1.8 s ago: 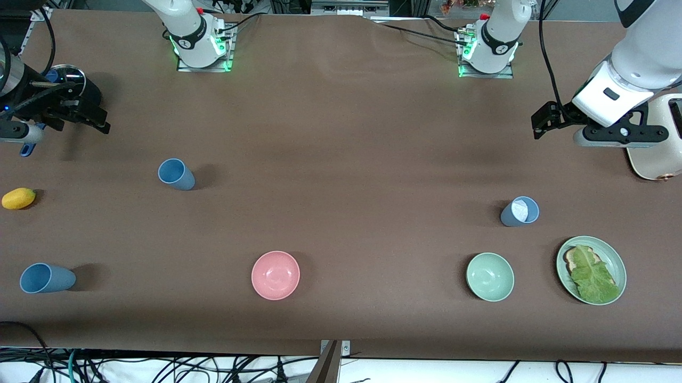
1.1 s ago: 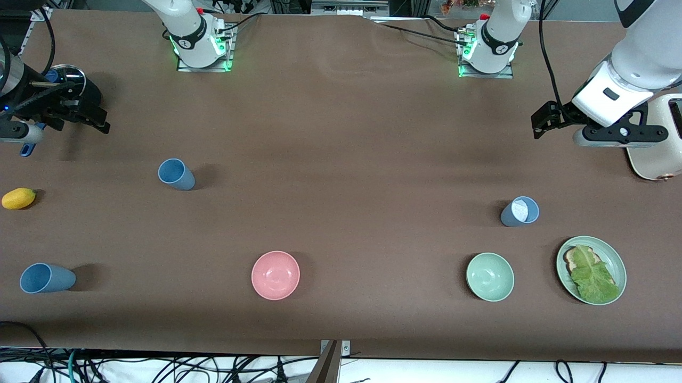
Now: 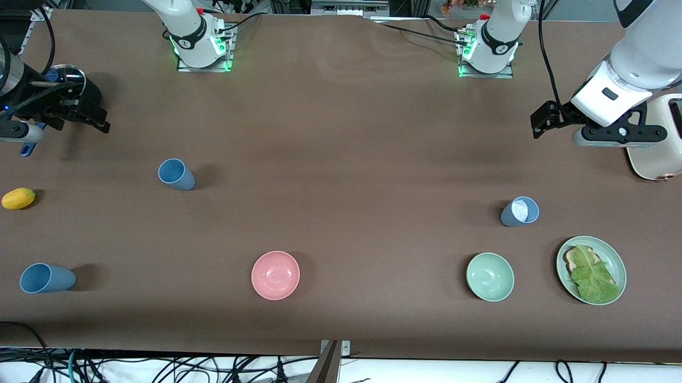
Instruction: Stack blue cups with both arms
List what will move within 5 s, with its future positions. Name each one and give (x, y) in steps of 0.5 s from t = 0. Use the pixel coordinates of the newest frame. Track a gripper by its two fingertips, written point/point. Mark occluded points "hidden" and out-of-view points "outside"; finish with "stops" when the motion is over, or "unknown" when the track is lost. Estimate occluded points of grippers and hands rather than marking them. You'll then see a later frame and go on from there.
blue cup with white inside: (520, 212) (520, 212) (520, 212) (520, 212) (520, 212) (520, 212) (520, 212) (518, 211) (507, 209) (495, 206) (435, 191)
robot's left gripper: (536, 134)/(579, 135) (536, 134)/(579, 135) (537, 134)/(580, 135) (537, 134)/(580, 135) (539, 142)/(580, 142) (561, 160)/(601, 160) (555, 188)/(590, 192) (527, 203)/(558, 210) (527, 206)/(540, 209) (525, 212)/(526, 212) (444, 189)/(444, 189)
robot's right gripper: (64, 127)/(106, 130) (64, 127)/(106, 129) (64, 126)/(106, 129) (65, 126)/(107, 129) (65, 126)/(107, 129) (65, 126)/(107, 128) (75, 130)/(115, 134) (99, 145)/(134, 148) (112, 154)/(145, 153) (126, 170)/(156, 166) (131, 175)/(161, 171)

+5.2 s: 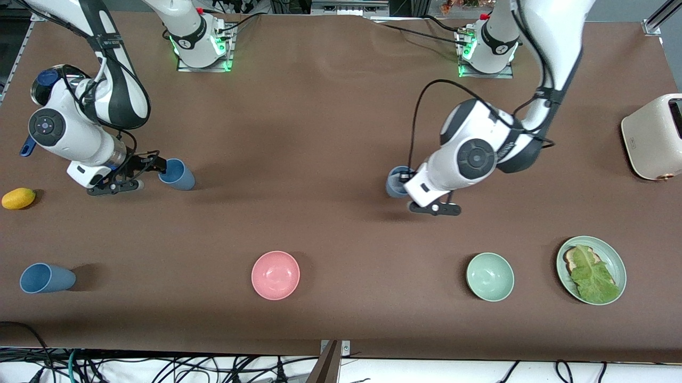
blue cup: (176, 174) (176, 174) (176, 174) (176, 174) (201, 179) (279, 174) (338, 180) (359, 176) (364, 175) stops
blue cup with white inside: (401, 182) (373, 183) stops
robot's left gripper: (414, 182)/(414, 182) (384, 183)/(385, 183) (377, 182)/(396, 185) (437, 170)/(473, 173) (521, 137)/(563, 136) (539, 123)/(581, 121) stops
robot's right gripper: (132, 175)/(162, 171) (136, 177)/(165, 173) (145, 177)/(163, 175) (158, 175)/(160, 175) (185, 178)/(187, 178) (264, 172)/(266, 172) (320, 178)/(322, 178) (343, 174)/(345, 174) (350, 174)/(352, 174) stops

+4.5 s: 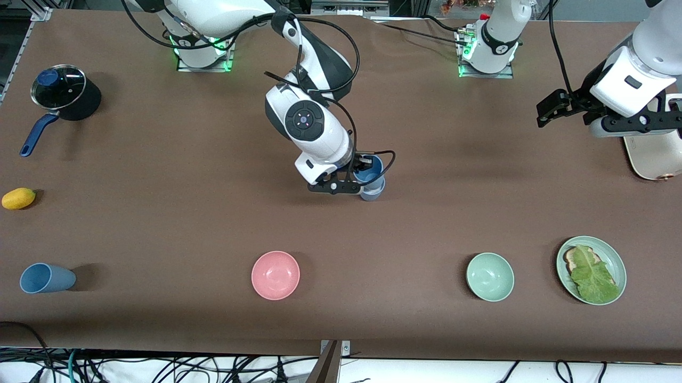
robot's right gripper: (354, 170)/(355, 170) (352, 169)/(354, 169) (352, 169)/(353, 169) (352, 169)/(354, 169) (349, 170)/(359, 171) (338, 173)/(366, 175) (288, 165)/(322, 169) (187, 165)/(223, 167) (131, 151)/(168, 156) (90, 116)/(129, 122) (59, 113)/(98, 120)

